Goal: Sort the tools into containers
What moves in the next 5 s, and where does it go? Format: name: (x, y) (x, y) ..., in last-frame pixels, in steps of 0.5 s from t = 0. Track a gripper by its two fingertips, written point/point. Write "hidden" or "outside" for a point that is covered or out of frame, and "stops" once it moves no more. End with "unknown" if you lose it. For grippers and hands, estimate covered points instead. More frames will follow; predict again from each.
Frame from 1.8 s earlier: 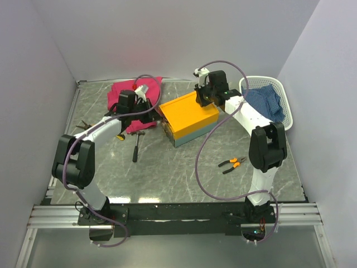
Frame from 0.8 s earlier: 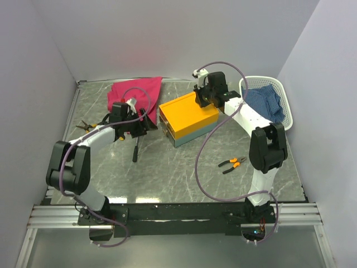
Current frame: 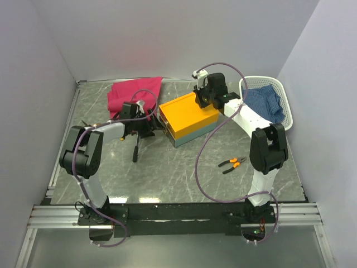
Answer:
clear plastic drawer: (183, 129) (183, 129) (176, 132) (166, 136) (162, 138) stops
yellow utility knife: (114, 133) (114, 133) (114, 133) hidden hidden (114, 133) (113, 133) (111, 133) (121, 135) (156, 132) (160, 142)
robot's left gripper: (155, 134)/(164, 128) (155, 137)/(165, 130) (145, 140)/(157, 134) (132, 146)/(145, 139) (127, 123)/(141, 120) (105, 123)/(119, 121) (108, 135)/(122, 132) (114, 138)/(120, 136) (123, 134)/(124, 134) (152, 140)/(153, 140) (149, 126)/(155, 126)
robot's right gripper: (196, 102)/(196, 102) (196, 102)/(196, 102) (196, 102)/(196, 102) (196, 102)/(196, 102) (196, 102)/(196, 102) (195, 105)/(200, 102) (196, 107)/(201, 104) (196, 108)/(202, 105) stops

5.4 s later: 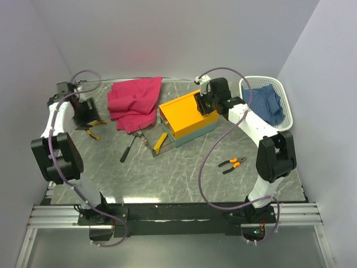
yellow-handled pliers: (91, 128) (91, 128) (92, 130) (111, 121) (138, 121) (150, 133) (155, 135) (160, 137) stops
robot's left gripper: (91, 126)/(103, 121) (82, 136)/(93, 132) (88, 135)/(90, 134) (102, 125)/(102, 125) (137, 124)/(137, 124) (149, 135)/(149, 135) (154, 137)/(154, 137) (143, 122)/(151, 123) (127, 105)/(138, 105) (128, 111)/(139, 111) (127, 112)/(138, 112)
robot's right gripper: (198, 109)/(203, 106) (198, 109)/(203, 106) (198, 109)/(203, 106) (198, 109)/(203, 106) (198, 110)/(204, 106) (199, 110)/(205, 107) (199, 111)/(205, 107) (205, 113)/(212, 109) (231, 164)/(234, 154) (238, 170)/(236, 158) (237, 166)/(235, 159)

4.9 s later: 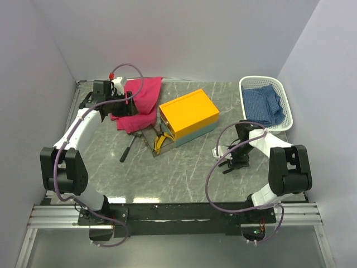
orange and black pliers: (232, 164) (215, 164) (214, 165) (214, 165) (215, 165) (213, 158) (187, 137) (160, 130) (154, 135) (155, 138) (156, 138)
robot's left gripper: (127, 113)/(138, 112) (127, 112)/(138, 112) (126, 113)/(137, 112) (123, 114)/(135, 114) (119, 115)/(131, 114) (119, 112)/(131, 110) (121, 112)/(132, 110) (107, 112)/(119, 109) (99, 118)/(111, 113) (108, 123)/(117, 118) (133, 130)/(133, 130)
robot's right gripper: (238, 167)/(235, 158) (213, 150)/(213, 150) (208, 154)/(208, 148) (212, 165)/(218, 163) (217, 165)/(224, 165) (220, 165)/(220, 165) (197, 134)/(197, 134) (158, 127)/(158, 127) (157, 132)/(157, 132) (154, 125)/(160, 119) (179, 101)/(179, 101)

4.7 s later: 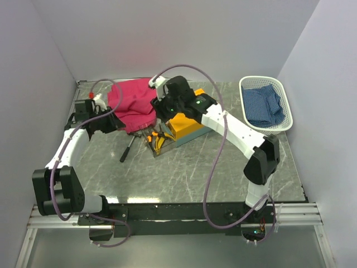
clear plastic drawer: (162, 138) (162, 138) (168, 136) (177, 132) (183, 129) stops
yellow utility knife: (160, 142) (160, 142) (165, 140) (172, 137) hidden hidden hidden hidden hidden hidden hidden
yellow-handled pliers: (161, 138) (161, 138) (165, 136) (171, 134) hidden hidden hidden hidden hidden hidden hidden
orange and black pliers: (156, 138) (156, 138) (159, 137) (165, 135) hidden hidden hidden hidden hidden hidden hidden
black-handled hammer: (130, 147) (130, 147) (130, 147) (130, 147) (130, 147) (130, 147) (128, 147) (127, 147) (127, 147) (142, 124) (158, 97)
robot's left gripper: (123, 126)/(125, 125) (139, 135)/(139, 135) (150, 135)/(150, 135) (162, 130)/(162, 130) (169, 130)/(169, 130) (141, 129)/(148, 129) (125, 153)/(132, 155) (122, 145)/(129, 148) (122, 150)/(126, 152) (126, 140)/(126, 140) (155, 103)/(155, 103)
robot's right gripper: (157, 115)/(163, 109) (194, 100)/(194, 100) (192, 106)/(192, 106) (191, 106)/(191, 106) (191, 106)/(191, 106) (191, 106)/(191, 106) (191, 106)/(191, 106) (191, 106)/(191, 106) (191, 106)/(191, 106) (193, 106)/(193, 106) (221, 103)/(229, 100)

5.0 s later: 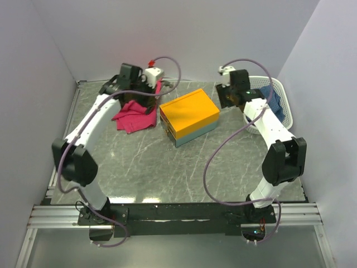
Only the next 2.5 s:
black-handled hammer: (158, 97) (189, 104) (189, 108) stops
robot's left gripper: (155, 103)/(156, 103) (187, 108)/(188, 109) (186, 113)/(187, 113) (180, 93)/(194, 102) (119, 64)/(140, 65) (94, 89)/(114, 87)
robot's right gripper: (221, 103)/(230, 100) (226, 113)/(235, 111) (228, 113)/(237, 112) (225, 113)/(241, 110) (230, 97)/(249, 97) (235, 104)/(255, 105)

